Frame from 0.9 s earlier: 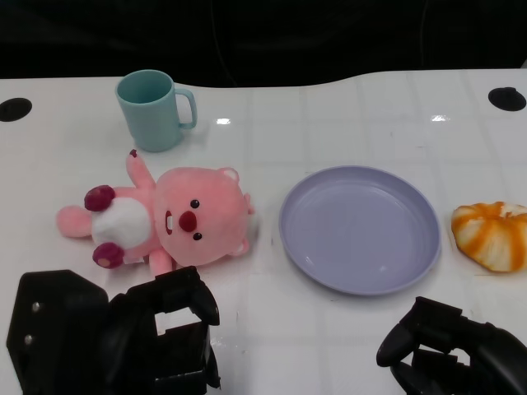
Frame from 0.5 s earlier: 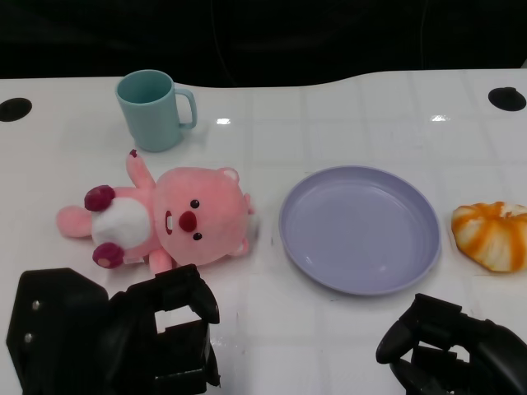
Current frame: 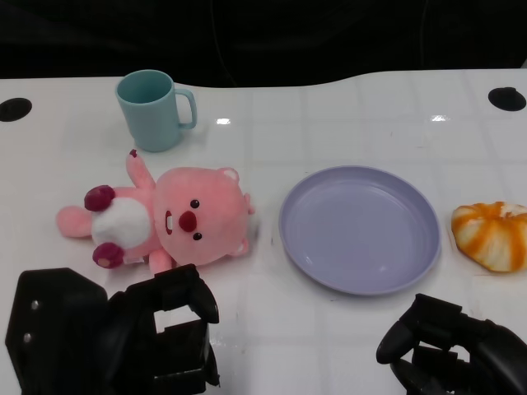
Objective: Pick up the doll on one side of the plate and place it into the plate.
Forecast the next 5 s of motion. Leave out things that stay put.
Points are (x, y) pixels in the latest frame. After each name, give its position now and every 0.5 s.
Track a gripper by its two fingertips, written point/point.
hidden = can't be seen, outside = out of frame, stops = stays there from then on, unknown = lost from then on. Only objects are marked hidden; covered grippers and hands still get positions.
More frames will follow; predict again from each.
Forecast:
pink plush doll: (167, 217) (167, 217) (167, 217) (167, 217) (167, 217) (167, 217) (170, 210) (173, 202) (172, 208) (172, 217) (175, 218)
left gripper: (206, 326)/(216, 322) (222, 297)/(240, 282) (214, 281)/(222, 216) (192, 266)/(196, 161) (154, 256)/(167, 143) (128, 251)/(148, 163) (128, 240)/(145, 179) (136, 232)/(152, 177) (138, 237)/(154, 185) (137, 244)/(154, 192) (139, 242)/(156, 189)
right gripper: (391, 363)/(380, 360) (391, 363)/(380, 360) (391, 361)/(380, 359) (391, 360)/(380, 359) (391, 362)/(380, 360) (390, 365)/(379, 364) (390, 368)/(379, 366) (389, 367)/(377, 365) (387, 369)/(376, 367) stops

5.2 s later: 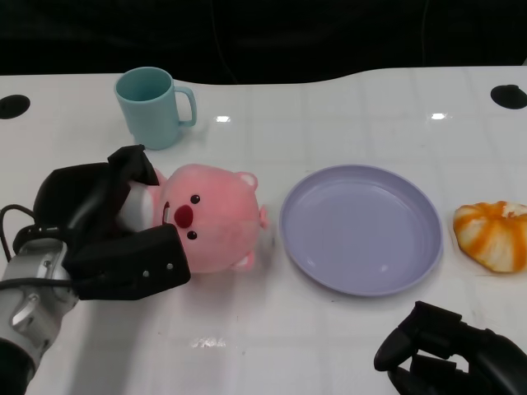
pink plush doll: (177, 215) (209, 191) (291, 166) (350, 170) (372, 193) (372, 205) stops
left gripper: (142, 239)/(158, 184) (170, 215)/(189, 161) (248, 189)/(266, 136) (308, 194)/(324, 142) (332, 213)/(352, 156) (331, 220)/(357, 140) (326, 220)/(346, 122) (310, 226)/(323, 133) (293, 232)/(300, 144) (236, 238)/(269, 220) (220, 285)/(237, 284)
right gripper: (389, 370)/(377, 369) (390, 371)/(378, 369) (383, 375)/(372, 374) (373, 380)/(361, 378) (368, 382)/(357, 380) (370, 382)/(358, 381) (374, 380)/(362, 379) (380, 378)/(369, 377) (387, 376)/(375, 374) stops

